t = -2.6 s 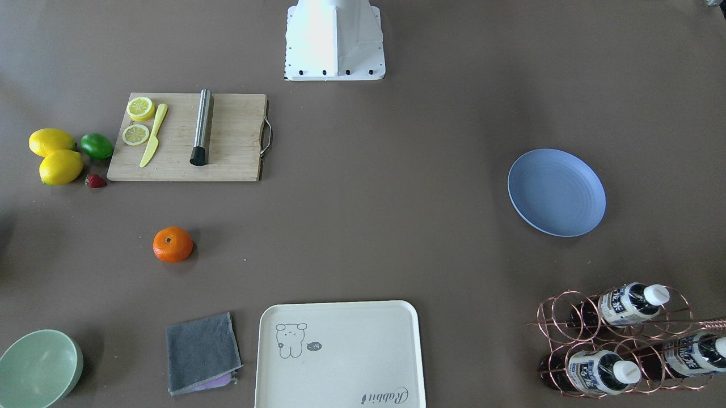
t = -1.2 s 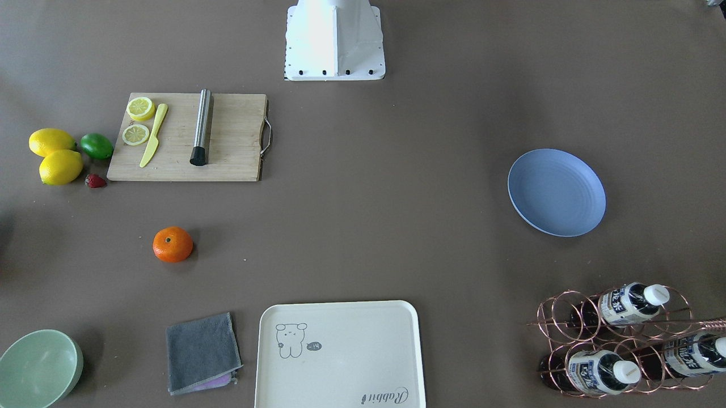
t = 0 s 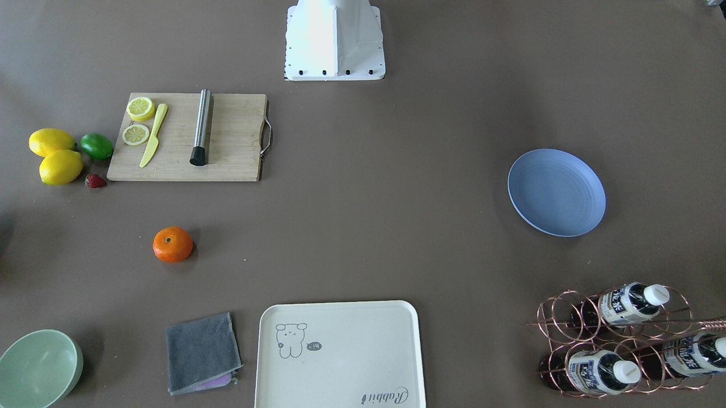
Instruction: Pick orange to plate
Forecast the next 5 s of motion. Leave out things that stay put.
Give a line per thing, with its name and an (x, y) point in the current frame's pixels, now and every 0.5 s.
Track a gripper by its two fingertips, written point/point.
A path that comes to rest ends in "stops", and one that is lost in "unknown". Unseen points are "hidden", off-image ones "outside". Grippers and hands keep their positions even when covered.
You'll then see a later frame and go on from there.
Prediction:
blue plate: (556, 193) (556, 193) (556, 193) (556, 193) (556, 193) (556, 193) (549, 190) (536, 185) (523, 180) (451, 185) (362, 193)
robot's left gripper: outside outside outside outside/(706, 164) (678, 186)/(642, 178) (621, 195)/(590, 188) (608, 203)/(584, 198) (592, 204)/(584, 201) (573, 189)/(572, 188) (500, 184)/(499, 184) (405, 191)/(403, 191)

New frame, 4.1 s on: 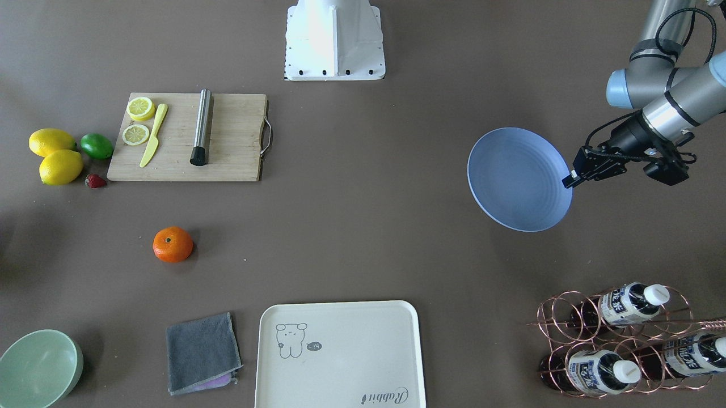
blue plate: (520, 179) (430, 187) (348, 194) (344, 199) (341, 204) stops
robot's left gripper: (562, 185)/(560, 185) (476, 189)/(475, 188) (395, 191)/(394, 191) (386, 199)/(384, 199) (405, 202)/(384, 200) (522, 200)/(483, 193) (680, 191)/(637, 178) outside/(725, 151) outside stops
robot's right gripper: outside outside outside outside outside (59, 203)/(8, 208) (134, 220)/(86, 224) (174, 237)/(128, 240) (191, 244)/(146, 247) (194, 243)/(151, 245) (195, 243)/(154, 245)

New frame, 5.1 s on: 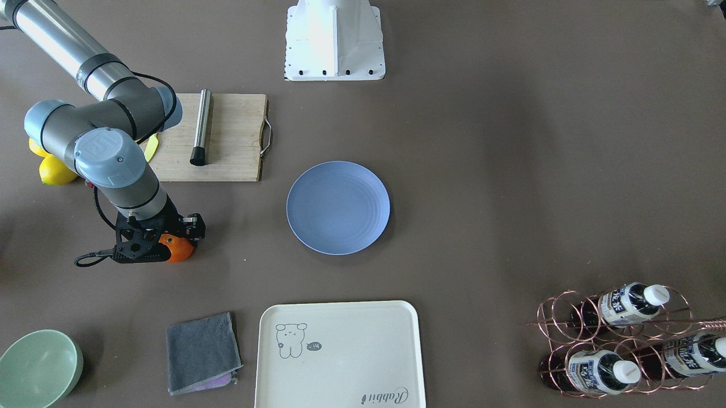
orange: (175, 245) (228, 232) (281, 218) (323, 208) (330, 206) (338, 204) stops
robot's left gripper: outside outside outside outside outside outside outside stops
robot's right gripper: (195, 243)/(156, 245) (217, 243)/(182, 241) (289, 224)/(256, 215) (348, 213)/(318, 202) (354, 207)/(325, 196) (355, 207)/(324, 197) (346, 217)/(305, 206) (220, 243)/(169, 237) (7, 220)/outside outside outside

